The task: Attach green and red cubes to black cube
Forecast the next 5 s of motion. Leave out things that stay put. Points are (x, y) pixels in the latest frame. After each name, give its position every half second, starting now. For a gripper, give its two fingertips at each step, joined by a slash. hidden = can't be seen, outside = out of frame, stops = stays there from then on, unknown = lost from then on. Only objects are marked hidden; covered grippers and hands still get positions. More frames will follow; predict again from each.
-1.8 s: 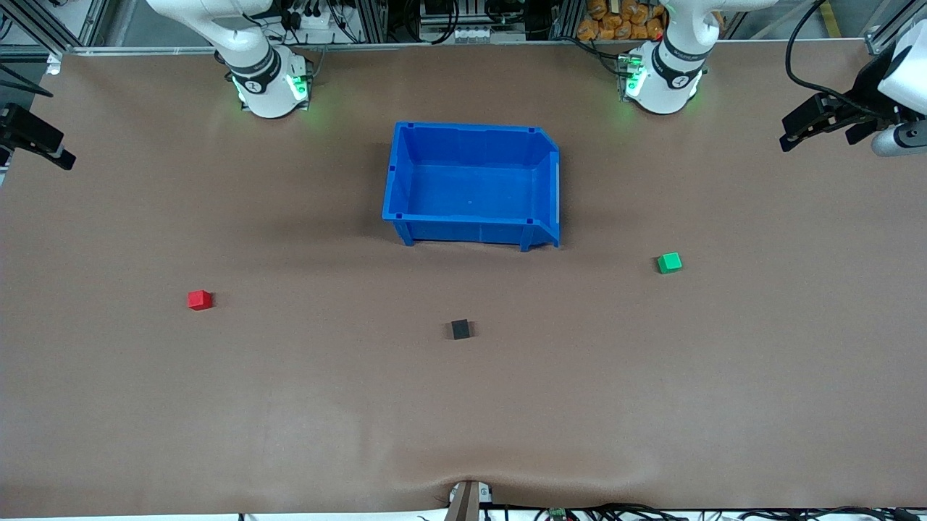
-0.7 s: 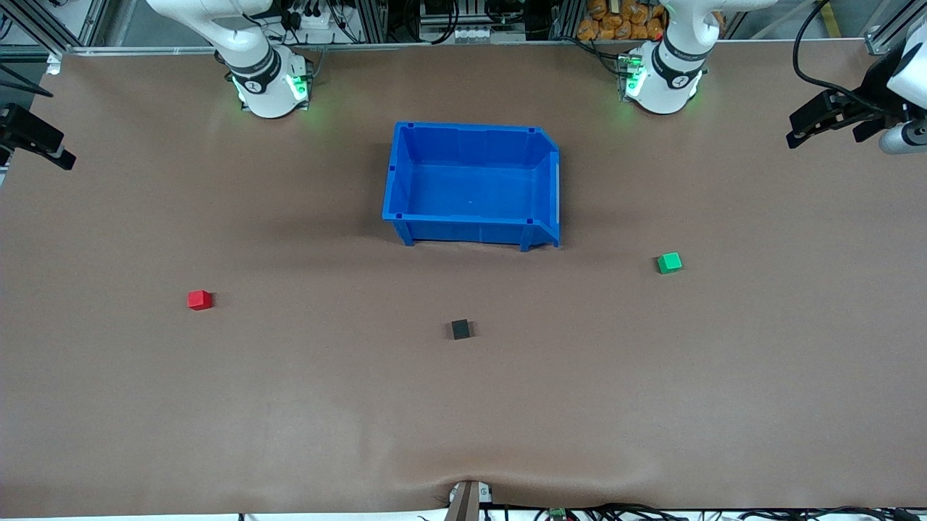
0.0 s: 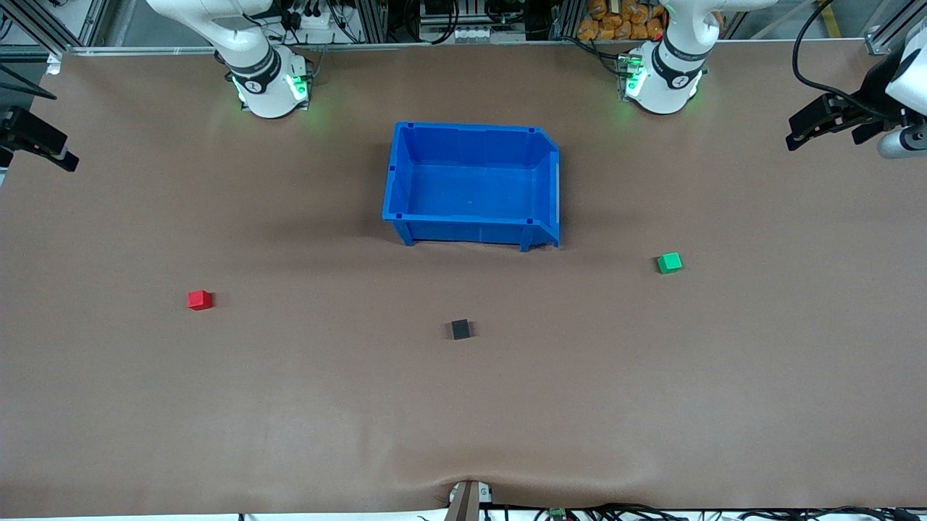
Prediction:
robot's left gripper: (793, 149)/(857, 140) (792, 151)/(856, 142) (789, 161)/(850, 152) (775, 191)/(833, 183) (756, 228)/(806, 220) (730, 240)/(776, 231) (700, 250)/(742, 243) (675, 263)/(709, 254) (667, 267)/(698, 259) (668, 270)/(695, 262) (669, 269)/(690, 263)
robot's right gripper: (13, 162)/(74, 165) (12, 162)/(73, 166) (12, 162)/(73, 166) (12, 162)/(73, 166) (12, 162)/(73, 166) (63, 214)/(118, 219) (83, 227)/(136, 232) (117, 248)/(163, 255) (163, 287)/(202, 293) (176, 304)/(214, 305) (188, 304)/(209, 303)

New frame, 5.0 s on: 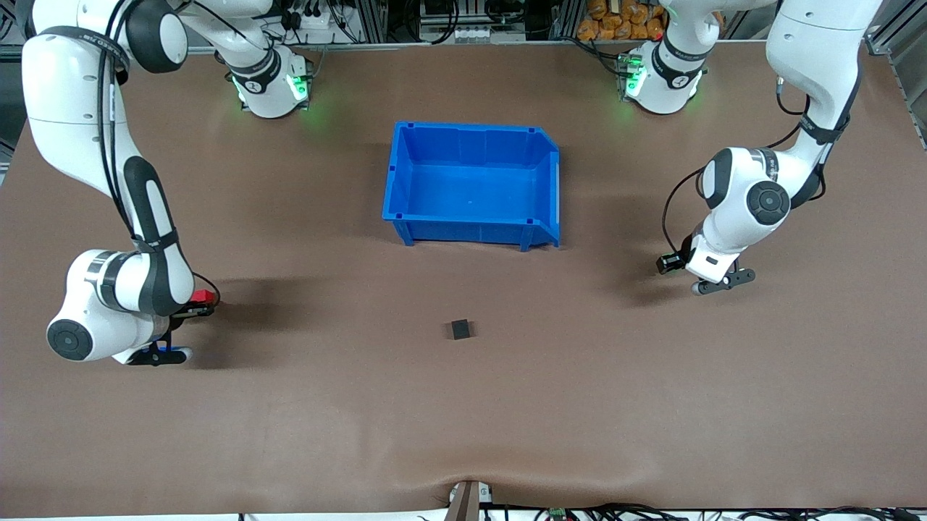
red cube: (204, 300) (199, 303) (245, 311) (291, 318) (343, 326) (402, 333) (434, 331) (447, 328) stops
green cube: (669, 262) (665, 263) (664, 265) (663, 267) (649, 273) (623, 283) (594, 292) (557, 302) (533, 306) (514, 308) (494, 310)
robot's left gripper: (669, 269)/(690, 263) (669, 269)/(683, 263) (669, 269)/(683, 264) (670, 272)/(683, 265) (667, 279)/(678, 269) (638, 291)/(644, 277) (605, 299)/(609, 284) (567, 306)/(568, 291) (531, 319)/(529, 304) (504, 313)/(503, 298) (506, 314)/(505, 299)
robot's right gripper: (189, 304)/(209, 303) (187, 308)/(203, 307) (203, 303)/(218, 308) (274, 305)/(284, 319) (341, 323)/(345, 340) (402, 327)/(403, 343) (429, 325)/(429, 341) (445, 319)/(445, 337) (417, 328)/(418, 367) (339, 325)/(349, 367) (194, 304)/(217, 336)

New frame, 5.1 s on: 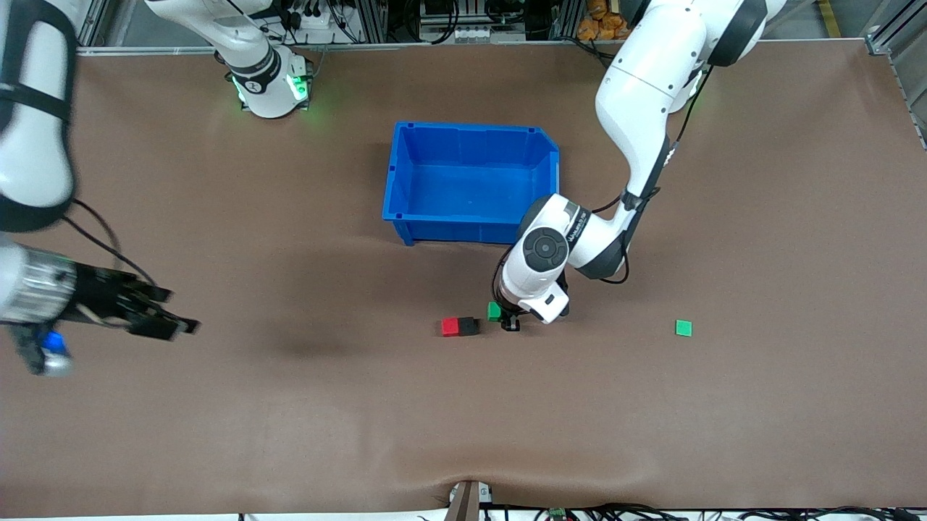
robot's left gripper: (508, 314)/(506, 299) (507, 324)/(506, 308) (504, 328)/(502, 313) (496, 327)/(494, 311) (495, 326)/(493, 303) (509, 328)/(513, 289) (558, 312)/(581, 272) (675, 283)/(715, 250) (758, 225)/(812, 205) (785, 191)/(846, 180) (804, 178)/(865, 167)
robot's right gripper: (169, 297)/(194, 325) (56, 209)/(113, 217) (67, 195)/(126, 187) (12, 183)/(78, 170) (11, 176)/(78, 163) outside/(67, 160) stops

